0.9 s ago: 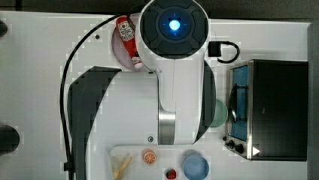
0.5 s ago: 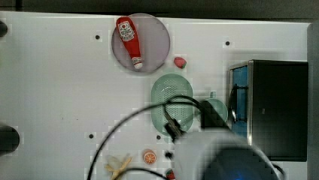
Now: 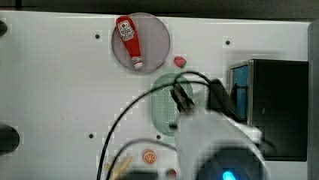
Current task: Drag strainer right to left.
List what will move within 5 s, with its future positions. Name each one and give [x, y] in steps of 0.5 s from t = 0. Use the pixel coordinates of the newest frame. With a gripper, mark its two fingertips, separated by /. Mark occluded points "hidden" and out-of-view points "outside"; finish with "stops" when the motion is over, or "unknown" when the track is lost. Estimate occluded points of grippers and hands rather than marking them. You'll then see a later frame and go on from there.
green oval strainer: [172, 105] [172, 105] [171, 105] [168, 104] [163, 105] [150, 104] [128, 105] [107, 105] [92, 105] [81, 103] [72, 103]
gripper: [194, 123]/[178, 94] [170, 131]/[164, 111] [161, 114]/[159, 94] [155, 119]/[151, 99] [151, 118]/[149, 98] [137, 115]/[135, 95] [115, 117]/[115, 97] [96, 114]/[97, 95] [80, 117]/[82, 98] [69, 112]/[72, 92] [53, 114]/[54, 94]

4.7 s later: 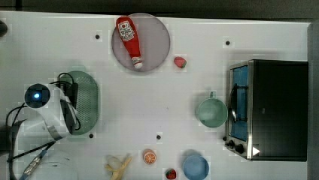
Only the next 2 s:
green oval strainer: [76, 103] [69, 104] [62, 104] stops
gripper: [65, 112]/[67, 93] [53, 117]/[53, 97] [58, 117]/[53, 95] [136, 86]/[121, 54] [252, 125]/[238, 89]

